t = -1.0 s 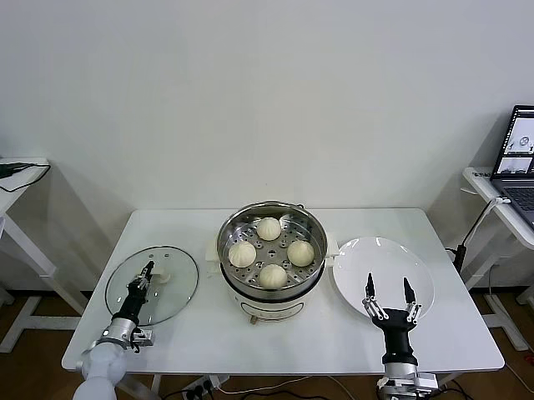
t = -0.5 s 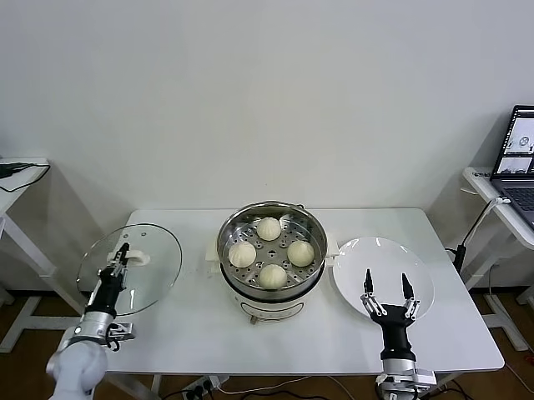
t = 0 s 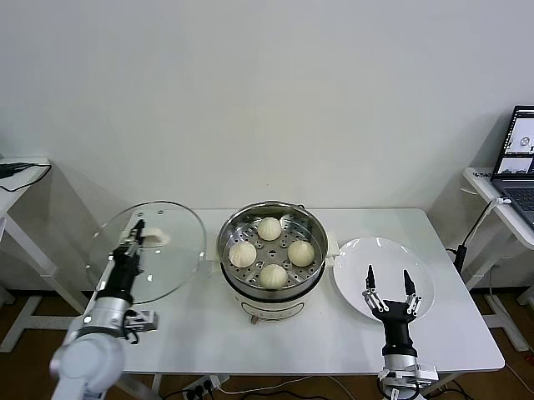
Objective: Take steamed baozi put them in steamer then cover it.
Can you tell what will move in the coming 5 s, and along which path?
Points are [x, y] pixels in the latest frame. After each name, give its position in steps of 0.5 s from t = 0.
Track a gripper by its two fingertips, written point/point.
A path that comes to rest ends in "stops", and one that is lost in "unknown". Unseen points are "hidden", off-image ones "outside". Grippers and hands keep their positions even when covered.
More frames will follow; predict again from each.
glass lid with white handle: [147, 252] [205, 245] [244, 240] [263, 239] [273, 240] [273, 242] stops
robot's left gripper: [136, 222]/[137, 225] [197, 212]/[198, 216] [242, 208]/[242, 212] [261, 208]/[261, 211] [272, 209]/[272, 212] [275, 212]/[275, 215] [274, 213]/[274, 217] [274, 216]/[274, 219] [272, 214]/[273, 230] [243, 214]/[253, 238] [152, 231]/[189, 248]
robot's right gripper: [409, 273]/[374, 268] [412, 277]/[377, 271] [413, 281]/[378, 274] [413, 281]/[377, 275] [411, 282]/[376, 276] [410, 282]/[374, 277] [408, 282]/[373, 277] [408, 282]/[373, 277] [407, 281]/[372, 277] [401, 280]/[366, 276] [397, 266]/[362, 263]

